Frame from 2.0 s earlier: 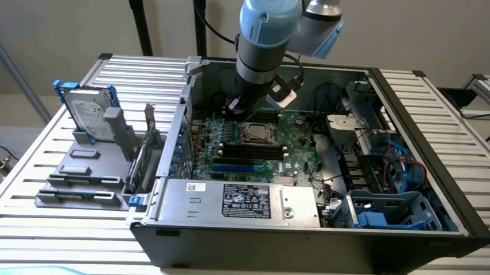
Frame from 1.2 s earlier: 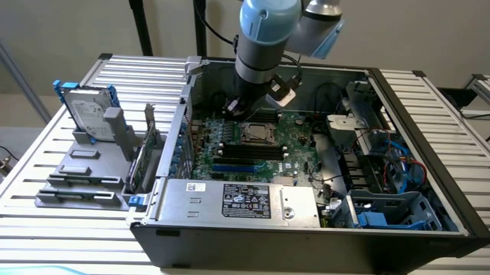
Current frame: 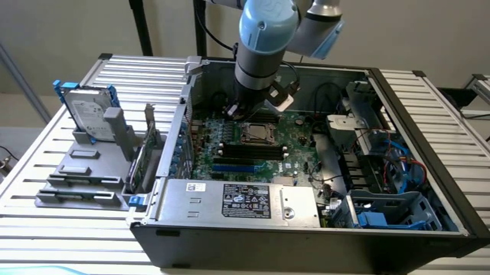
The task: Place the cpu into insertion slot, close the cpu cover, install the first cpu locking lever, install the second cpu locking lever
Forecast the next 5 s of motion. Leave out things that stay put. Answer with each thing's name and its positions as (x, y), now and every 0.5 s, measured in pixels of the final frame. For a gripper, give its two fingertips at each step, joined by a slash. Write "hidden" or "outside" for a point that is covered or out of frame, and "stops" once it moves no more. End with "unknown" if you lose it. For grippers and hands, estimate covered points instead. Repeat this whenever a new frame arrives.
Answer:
gripper: (243, 118)/(243, 117) (243, 118)/(243, 118) (243, 119)/(243, 119) (244, 119)/(244, 119) (245, 120)/(245, 120) (246, 120)/(246, 120) (248, 120)/(248, 120) (250, 120)/(250, 120) stops

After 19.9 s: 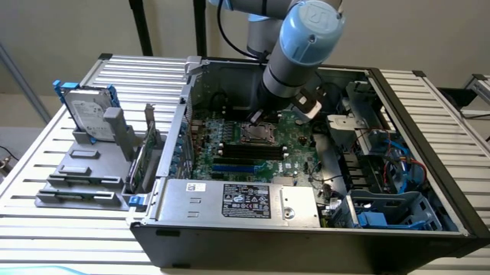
gripper: (260, 122)/(260, 121) (261, 122)/(261, 122) (260, 124)/(260, 124) (259, 125)/(259, 125) (257, 126)/(257, 126) (255, 127)/(255, 127) (254, 127)/(254, 127) (253, 127)/(254, 127) (252, 127)/(253, 127) (250, 129)/(250, 128) (248, 130)/(248, 130)

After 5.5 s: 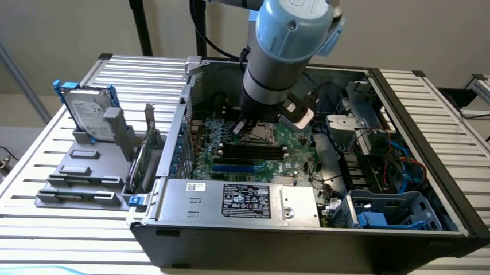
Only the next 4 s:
gripper: (247, 132)/(247, 132) (246, 132)/(246, 132) (244, 133)/(244, 132) (242, 133)/(242, 133) (240, 134)/(240, 134) (238, 137)/(238, 136) (237, 139)/(237, 138) stops

